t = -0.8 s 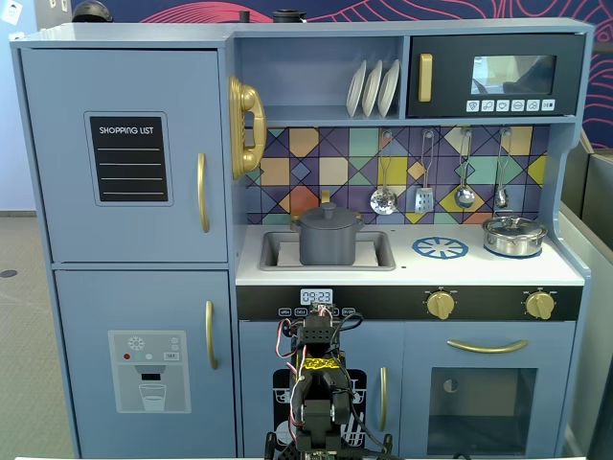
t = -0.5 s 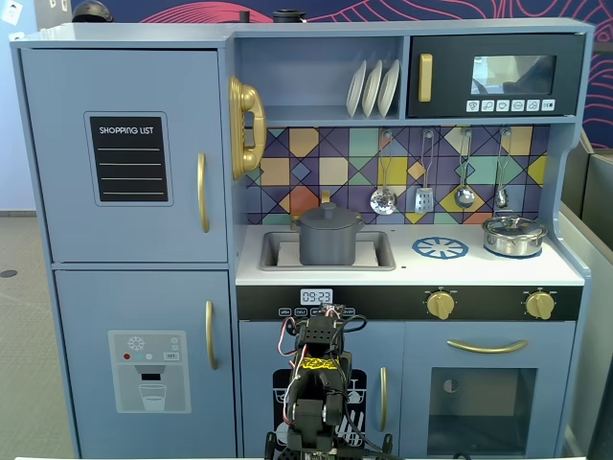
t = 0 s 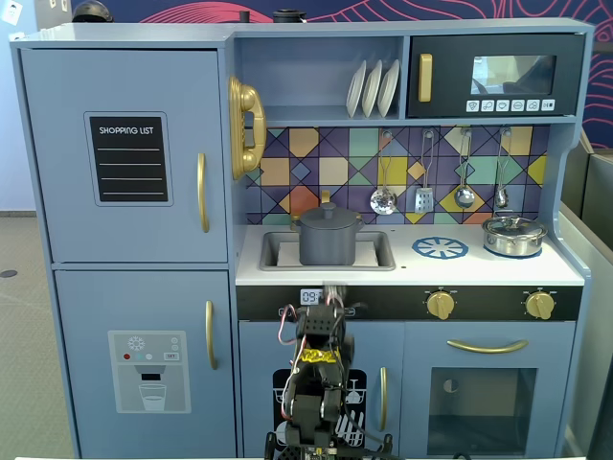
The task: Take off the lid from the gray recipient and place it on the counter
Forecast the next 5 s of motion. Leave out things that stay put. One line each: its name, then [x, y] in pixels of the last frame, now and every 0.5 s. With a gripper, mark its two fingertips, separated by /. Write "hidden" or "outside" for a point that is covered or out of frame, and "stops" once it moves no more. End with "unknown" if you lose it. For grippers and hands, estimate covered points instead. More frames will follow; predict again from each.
gray pot lid: [329, 216] [329, 216] [329, 216] [329, 216] [329, 212] [329, 207] [338, 199] [418, 218] [428, 242] [429, 252] [429, 260]
black robot gripper: [330, 312]/[337, 312] [320, 217]/[336, 217] [321, 213]/[336, 213] [322, 209]/[336, 209] [322, 204]/[336, 204] [323, 198]/[335, 198] [332, 190]/[344, 190] [411, 210]/[421, 213] [421, 234]/[432, 237] [423, 243]/[434, 246] [425, 250]/[436, 255]

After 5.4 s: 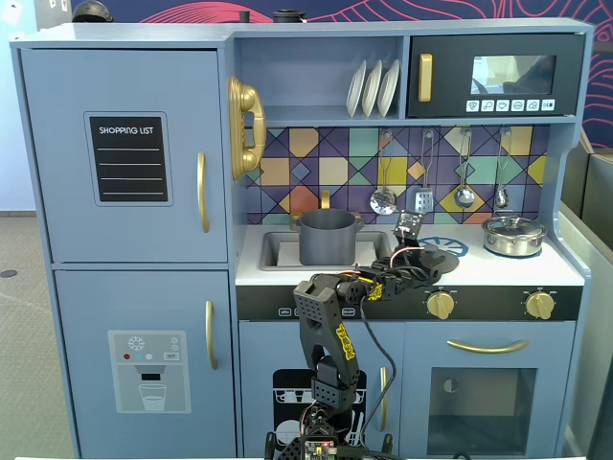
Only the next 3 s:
black robot gripper: [425, 251]/[442, 257] [406, 222]/[423, 227] [325, 262]/[339, 263] [321, 315]/[327, 315] [324, 327]/[329, 327] stops

